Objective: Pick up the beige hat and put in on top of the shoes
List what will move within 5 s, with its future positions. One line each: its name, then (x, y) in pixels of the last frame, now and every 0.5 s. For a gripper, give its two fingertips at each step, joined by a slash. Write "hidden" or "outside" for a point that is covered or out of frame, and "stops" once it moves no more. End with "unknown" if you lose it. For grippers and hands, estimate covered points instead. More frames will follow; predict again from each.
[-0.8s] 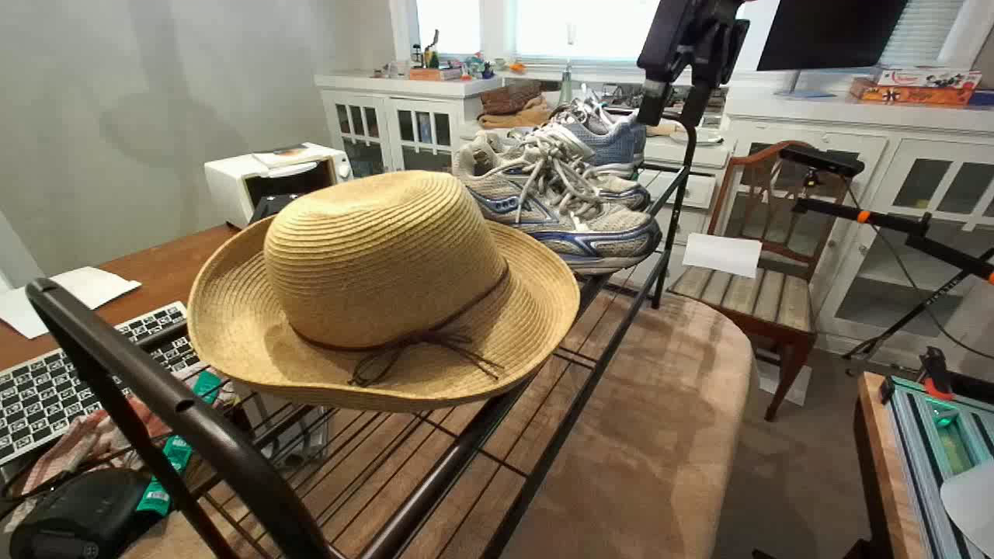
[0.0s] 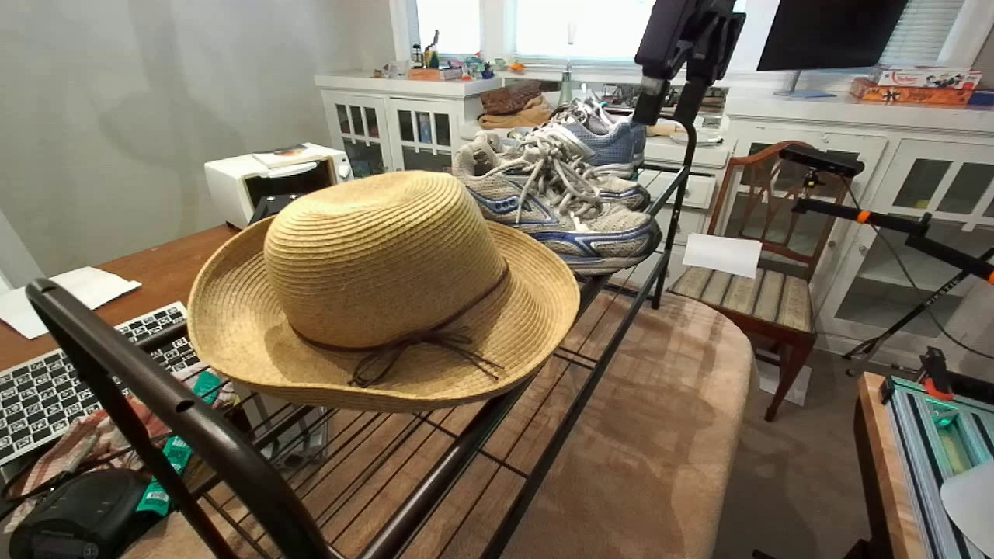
beige straw hat: (384, 292) (384, 292) (384, 292) (384, 292) (384, 292) (384, 291) (377, 288) (367, 259) (377, 195) (403, 112) (454, 89)
gripper: (680, 123)/(645, 126) (644, 142)/(619, 159) (540, 180)/(510, 209) (514, 181)/(484, 212) (453, 151)/(403, 167) (446, 181)/(395, 200) (424, 198)/(396, 204) (380, 172)/(374, 171) (360, 113)/(353, 110) (402, 10)/(397, 5) outside

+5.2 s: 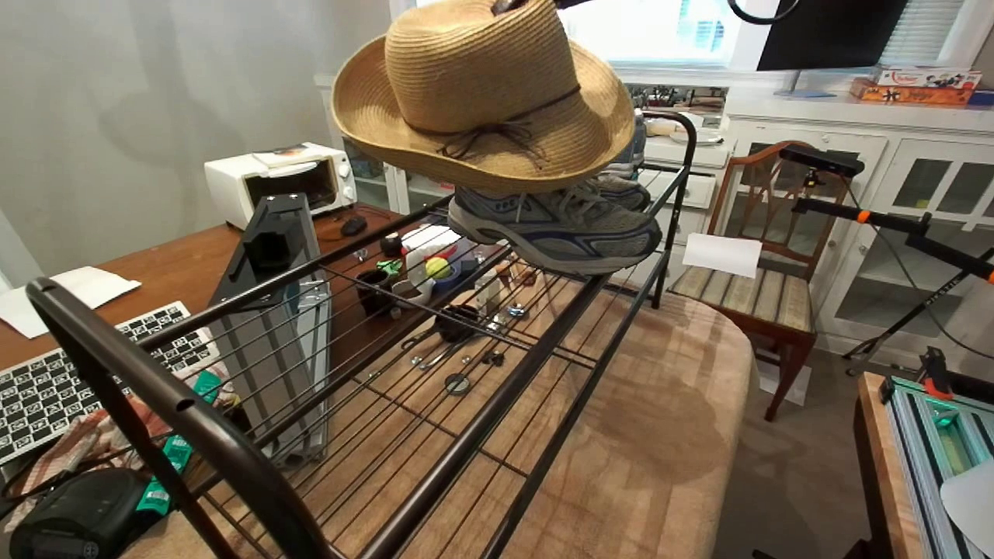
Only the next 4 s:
beige straw hat: (483, 101) (512, 130) (515, 136) stops
gripper: (500, 23)/(496, 19) (529, 71)/(525, 68) (539, 82)/(536, 79) (549, 84)/(519, 63) (569, 59)/(518, 19) (595, 48)/(550, 19) (620, 26)/(581, 4) (650, 33)/(619, 16) (664, 29)/(636, 14)

